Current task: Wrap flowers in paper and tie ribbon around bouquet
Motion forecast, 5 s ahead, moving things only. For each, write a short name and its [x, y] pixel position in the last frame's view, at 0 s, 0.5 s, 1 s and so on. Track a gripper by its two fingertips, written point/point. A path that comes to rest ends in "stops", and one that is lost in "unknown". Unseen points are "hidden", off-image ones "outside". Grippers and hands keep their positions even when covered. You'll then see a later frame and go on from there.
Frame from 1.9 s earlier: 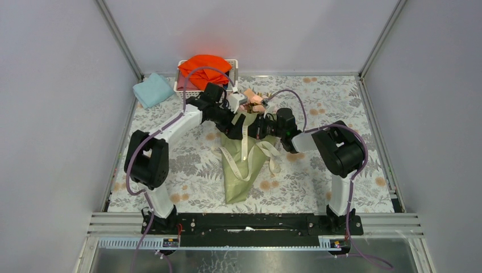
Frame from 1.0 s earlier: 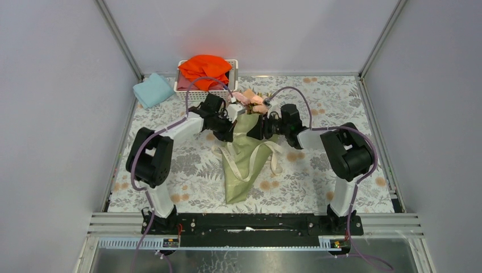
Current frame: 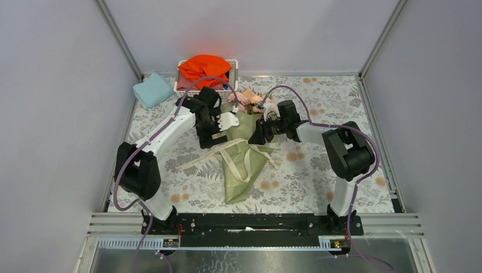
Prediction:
cream ribbon: [233, 157] [233, 158] [233, 160] [233, 161] [233, 161] [234, 161] [235, 159] [238, 149] [238, 147] [235, 151] [233, 152]
robot's left gripper: [206, 129]/[210, 148] [239, 136]/[240, 152] [240, 144]/[240, 147] [240, 146]/[240, 146] [239, 146]/[239, 146] [239, 146]/[239, 146] [239, 146]/[239, 146] [245, 133]/[245, 133] [243, 124]/[243, 124] [241, 132]/[241, 132] [240, 135]/[240, 135]
robot's right gripper: [249, 142]/[252, 138] [253, 139]/[257, 134] [259, 148]/[262, 143] [261, 154]/[263, 147] [262, 153]/[263, 151] [261, 156]/[262, 153] [261, 148]/[261, 148] [250, 126]/[250, 126] [249, 151]/[250, 151] [261, 137]/[266, 135] [252, 159]/[256, 156]

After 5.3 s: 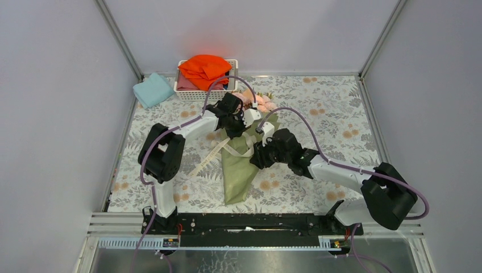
cream ribbon: [233, 152] [232, 152] [233, 150] [233, 148] [235, 143] [240, 140] [238, 141] [239, 142] [242, 136] [247, 129] [252, 122]
robot's left gripper: [240, 136]/[240, 136] [231, 123]/[238, 138] [200, 152]/[207, 167] [212, 154]/[212, 154] [199, 132]/[199, 132] [195, 140]/[200, 148] [198, 143]/[205, 155] [207, 142]/[214, 149] [210, 143]/[212, 145] [210, 142]/[210, 142] [185, 119]/[185, 119]
robot's right gripper: [250, 161]/[255, 156] [256, 159]/[256, 159] [258, 158]/[258, 158] [260, 154]/[260, 154] [271, 128]/[271, 128] [284, 120]/[284, 120] [284, 121]/[284, 121] [283, 121]/[283, 121] [283, 121]/[283, 121] [283, 121]/[283, 121] [336, 92]/[336, 92]

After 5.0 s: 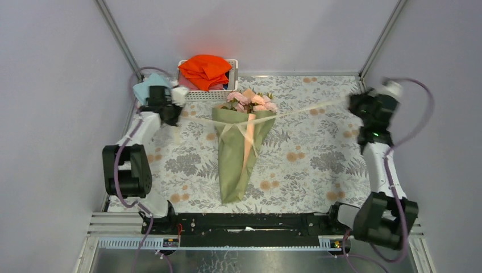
pink flower bouquet in green paper: [242, 141] [239, 136] [236, 136] [225, 134] [213, 131] [224, 128] [235, 125] [243, 123] [249, 122] [255, 122] [256, 121]
cream ribbon: [252, 121] [253, 139] [253, 142] [252, 137] [250, 131] [247, 132] [245, 132] [247, 132] [253, 131] [259, 131] [260, 131]
robot's left gripper: [178, 120]/[178, 120] [138, 142]/[138, 142] [134, 147]/[134, 147] [156, 93]/[156, 93] [163, 45]/[163, 45] [162, 57]/[162, 57] [170, 88]/[170, 88] [202, 138]/[202, 138] [229, 158]/[229, 158] [213, 88]/[213, 88] [211, 97]/[211, 97]
robot's right gripper: [348, 95]/[348, 95] [393, 139]/[393, 139] [394, 141]/[394, 141] [354, 60]/[354, 60] [313, 80]/[313, 80] [383, 129]/[383, 129] [323, 106]/[323, 106] [266, 129]/[266, 129] [274, 114]/[274, 114] [306, 122]/[328, 121] [237, 134]/[244, 116]

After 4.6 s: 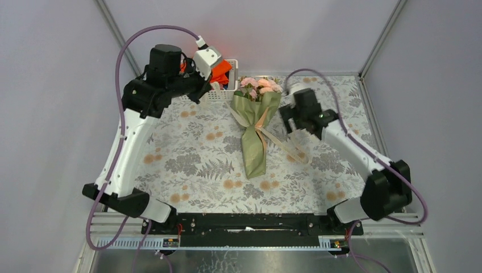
cream ribbon: [261, 130] [259, 131] [258, 133] [254, 141] [253, 142] [255, 142] [255, 142] [255, 141] [256, 141] [257, 135] [231, 115]
robot's left gripper: [211, 87]/[211, 87] [210, 97]/[210, 97] [199, 106]/[199, 106] [199, 133]/[207, 148] [231, 119]/[239, 132] [241, 123]/[245, 128] [246, 124]/[246, 124] [244, 126]/[244, 126] [242, 126]/[242, 126] [241, 129]/[241, 129] [241, 132]/[241, 132]
robot's right gripper: [289, 125]/[309, 116] [234, 135]/[240, 118] [234, 117]/[234, 117] [235, 122]/[235, 122] [235, 120]/[235, 120] [236, 120]/[236, 120] [236, 124]/[237, 119] [294, 115]/[309, 116] [290, 133]/[296, 133] [311, 91]/[311, 91] [201, 84]/[201, 84]

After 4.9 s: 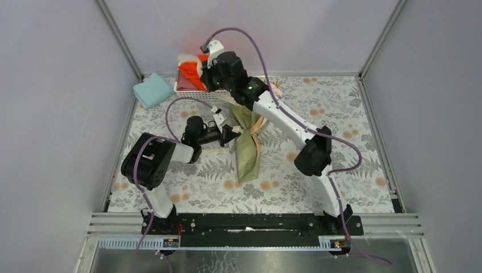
cream ribbon: [230, 114] [232, 120] [233, 126] [235, 131] [237, 133] [238, 134] [238, 134] [238, 134] [233, 137] stops
robot's left gripper: [241, 131]/[241, 131] [240, 133]/[240, 133] [240, 133]/[240, 133] [238, 134]/[238, 134] [238, 134]/[238, 134] [238, 135]/[238, 135] [238, 134]/[238, 134] [237, 131]/[239, 135] [216, 100]/[225, 116] [189, 110]/[206, 113] [198, 116]/[198, 116]
robot's right gripper: [201, 78]/[201, 78] [220, 97]/[220, 97] [242, 87]/[242, 87] [209, 96]/[209, 96] [200, 101]/[208, 95] [238, 130]/[240, 115] [233, 136]/[234, 129] [233, 134]/[233, 134] [238, 126]/[238, 126] stops

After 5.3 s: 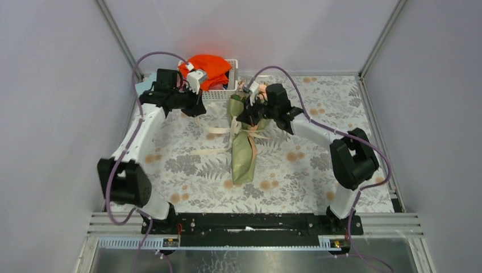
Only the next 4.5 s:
cream ribbon: [231, 136] [249, 152] stops
robot's left gripper: [207, 113]/[207, 113] [280, 175]/[280, 175] [306, 176]/[302, 189] [230, 114]/[233, 125] [225, 134]/[227, 150] [232, 124]/[235, 137] [237, 127]/[238, 132] stops
robot's right gripper: [237, 119]/[237, 119] [235, 119]/[235, 119] [234, 121]/[234, 121] [234, 123]/[234, 123] [236, 130]/[236, 130] [234, 126]/[234, 126] [233, 123]/[233, 123] [233, 125]/[233, 123] [251, 121]/[253, 117] [259, 131]/[260, 130]

